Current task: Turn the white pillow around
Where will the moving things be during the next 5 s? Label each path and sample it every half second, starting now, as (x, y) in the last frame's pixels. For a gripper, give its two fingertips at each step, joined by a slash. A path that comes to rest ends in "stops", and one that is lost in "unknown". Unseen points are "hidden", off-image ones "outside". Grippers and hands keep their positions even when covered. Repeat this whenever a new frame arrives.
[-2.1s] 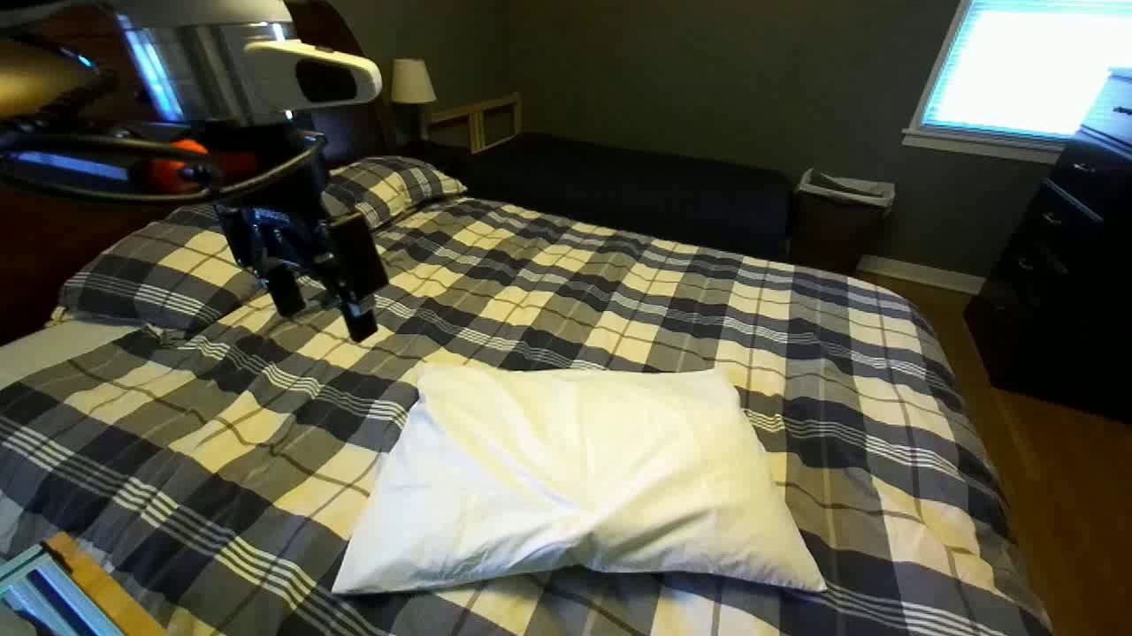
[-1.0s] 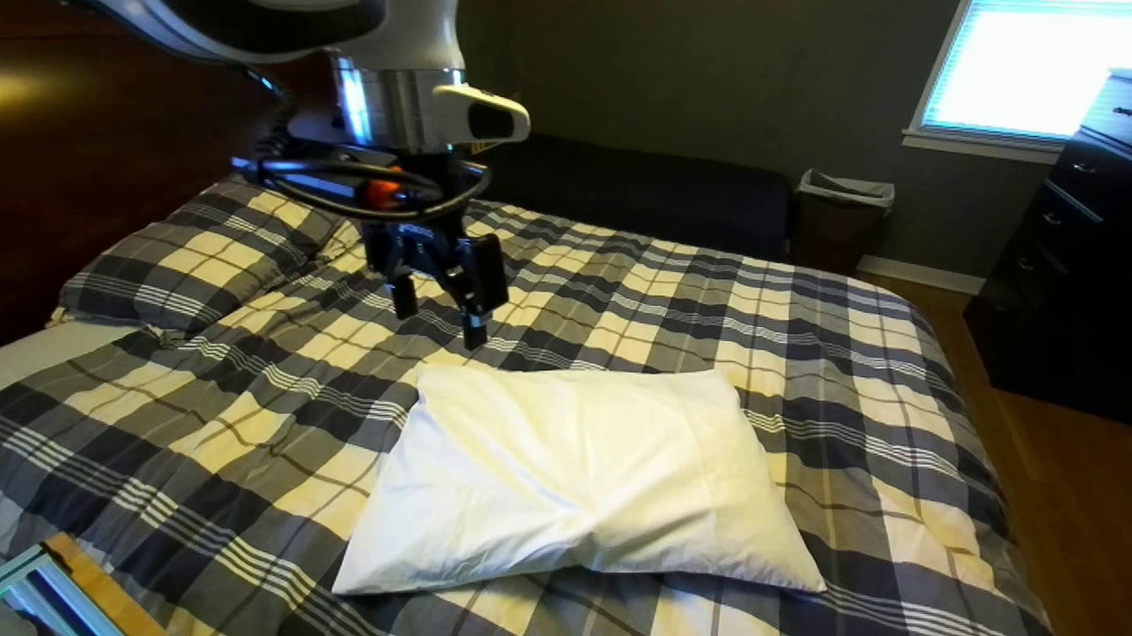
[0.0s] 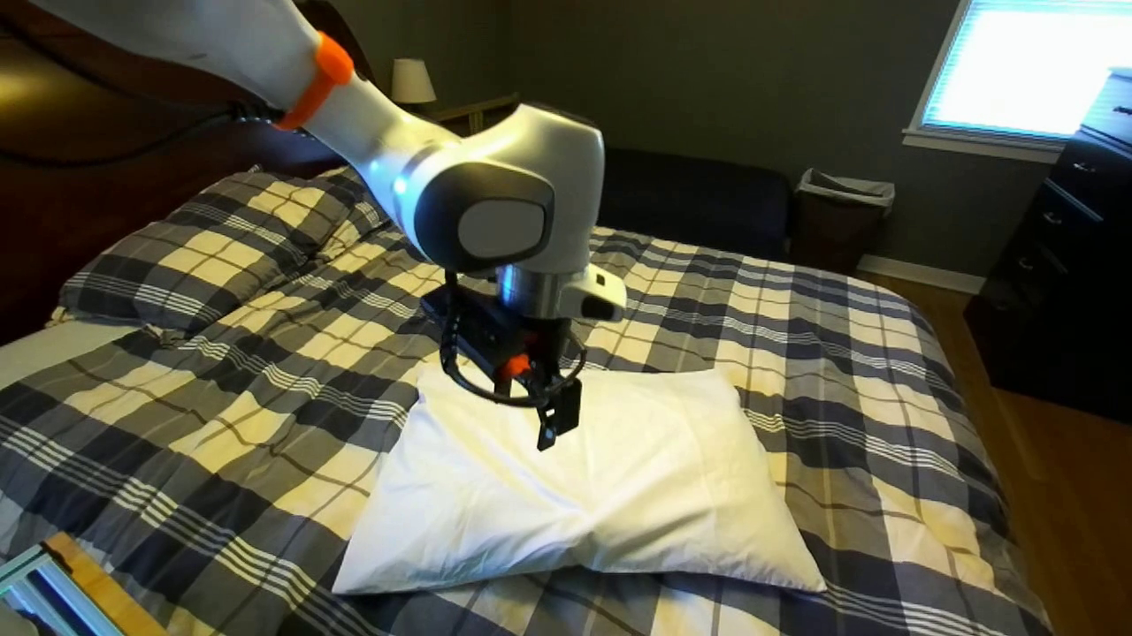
white pillow: (578, 479) (578, 479) (578, 479) (578, 479) (579, 474) (579, 461) (580, 448) (579, 416) (573, 363) (559, 322) (537, 300)
gripper: (546, 445)/(504, 403) (552, 493)/(517, 444) (567, 541)/(533, 489) (573, 561)/(547, 503) (574, 536)/(558, 493) (573, 520)/(569, 510) (577, 480)/(576, 478) (580, 389)/(579, 387) (573, 311)/(572, 309) (554, 255)/(552, 255) (531, 227)/(529, 227)

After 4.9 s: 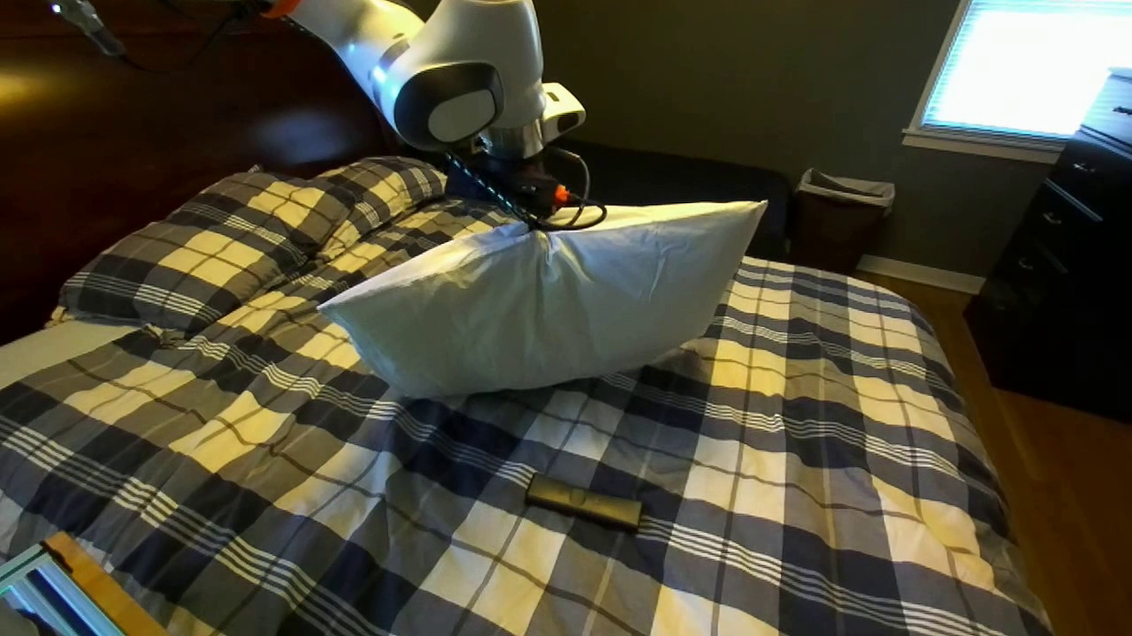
white pillow: (543, 300) (500, 295) (490, 305) (483, 316) (495, 320) (520, 313) (556, 311) (597, 311) (617, 329) (626, 349) (629, 358)
gripper: (534, 230)/(532, 230) (515, 218)/(513, 218) (490, 222)/(488, 223) (488, 227)/(486, 228) (515, 217)/(513, 218) (535, 186)/(533, 187) (556, 177)/(554, 177) (575, 183)/(573, 184) (585, 184)/(583, 185) (604, 153)/(579, 164) (593, 176)/(543, 191)

